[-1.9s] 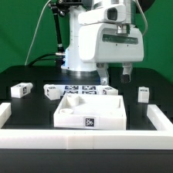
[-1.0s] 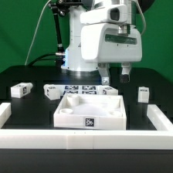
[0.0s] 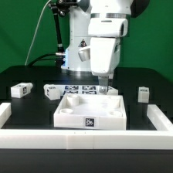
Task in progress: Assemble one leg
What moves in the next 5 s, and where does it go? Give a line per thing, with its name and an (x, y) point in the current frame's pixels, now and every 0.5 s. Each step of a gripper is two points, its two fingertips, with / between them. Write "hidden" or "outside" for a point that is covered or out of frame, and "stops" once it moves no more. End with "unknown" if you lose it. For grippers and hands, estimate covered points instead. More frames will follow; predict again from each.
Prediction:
white square tabletop: (91, 110) (91, 110) (91, 110) (91, 110) (91, 110) (92, 111) (95, 113) (111, 118) (122, 121) stops
gripper: (104, 92)/(107, 86) (104, 94)/(103, 87) (101, 96)/(100, 89) (97, 105)/(97, 96) (96, 103)/(96, 98) (96, 101)/(96, 100) (96, 101)/(96, 101) (111, 107)/(110, 106) (119, 109)/(119, 108) (119, 111)/(118, 107) (121, 113)/(116, 105)

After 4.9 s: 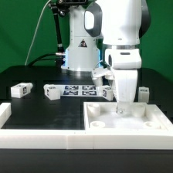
gripper: (121, 113)/(116, 105) (122, 108)/(118, 100) (127, 83)/(125, 79) (124, 84)/(128, 80) (124, 87)/(142, 83) (127, 89)/(150, 86) (131, 88)/(154, 87) (132, 88)/(155, 87) (133, 86)/(155, 86) (132, 88)/(155, 88) (133, 92)/(155, 93)

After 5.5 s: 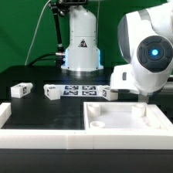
white table leg: (144, 94) (144, 94) (145, 81) (145, 77) (140, 78) (138, 77) (138, 76) (141, 78) (145, 80) (146, 83) (148, 89)
gripper: (136, 93)/(152, 93) (139, 93)/(149, 93) (139, 77)/(149, 76) (141, 76)/(152, 75) (133, 79)/(144, 77) (133, 74)/(144, 72) (131, 71)/(142, 70) (131, 72)/(143, 70) (142, 77)/(155, 76) (136, 77)/(150, 76) (141, 83)/(154, 82)

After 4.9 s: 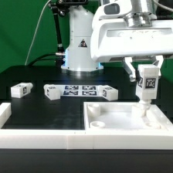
white table leg: (147, 85) (151, 99) (153, 104) (154, 107) (152, 109) stops
gripper: (140, 81)/(153, 80) (143, 96)/(157, 94) (146, 98)/(159, 96) (145, 102)/(158, 100) (145, 103)/(158, 102) (137, 104)/(166, 101) (137, 104)/(165, 101) (134, 96)/(164, 93) (136, 98)/(166, 92) (142, 99)/(161, 94) (145, 98)/(159, 95)

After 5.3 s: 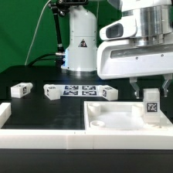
gripper: (144, 97)/(159, 96) (143, 97)/(156, 99) (143, 97)/(153, 99) (137, 96)/(166, 99) (132, 99)/(165, 97) (134, 102)/(163, 97) (142, 100)/(156, 98) (145, 100)/(159, 100) (146, 99)/(157, 102) (146, 98)/(156, 102) (139, 98)/(169, 102)

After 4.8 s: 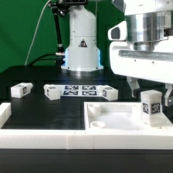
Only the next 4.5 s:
gripper: (140, 97)/(165, 103) (139, 100)/(171, 101) (138, 102)/(169, 99) (145, 101)/(162, 100) (146, 101)/(161, 101) (147, 100)/(159, 103) (149, 100)/(157, 104) (145, 98)/(163, 106) (139, 101)/(171, 104) (138, 101)/(170, 101)

